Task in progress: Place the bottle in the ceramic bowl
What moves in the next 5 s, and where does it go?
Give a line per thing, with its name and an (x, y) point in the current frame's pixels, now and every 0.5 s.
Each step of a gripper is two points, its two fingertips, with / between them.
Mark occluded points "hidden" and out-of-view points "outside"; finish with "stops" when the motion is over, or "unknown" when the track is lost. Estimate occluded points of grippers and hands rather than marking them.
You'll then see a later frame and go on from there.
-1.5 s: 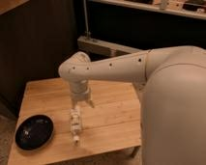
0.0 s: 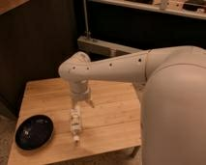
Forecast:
clear plastic bottle with white cap: (76, 124) (76, 124) (76, 124) (76, 124) (76, 124) (74, 124) (75, 124) (74, 124) (73, 125) (68, 127) (68, 128)
robot's right gripper: (73, 108)/(93, 106) (73, 108)/(93, 106) (73, 108)/(93, 107) (81, 112)/(99, 112) (82, 115)/(98, 118) (73, 114)/(88, 118) (68, 114)/(84, 116) (67, 118)/(83, 119) (62, 121)/(78, 121) (62, 123)/(69, 122) (66, 123)/(68, 123)

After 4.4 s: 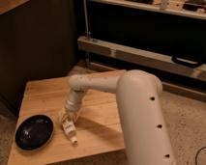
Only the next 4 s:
clear plastic bottle with white cap: (68, 127) (68, 128) (69, 129) (74, 125) (60, 125) (45, 124) (33, 125) (34, 126) (34, 126)
robot's right gripper: (62, 123)/(71, 122) (66, 123)/(67, 123) (72, 123)/(73, 123) (80, 117)/(81, 117) (71, 108)/(72, 108) (52, 112)/(54, 113) (27, 121)/(37, 120) (22, 122)/(44, 118) (23, 122)/(45, 119)

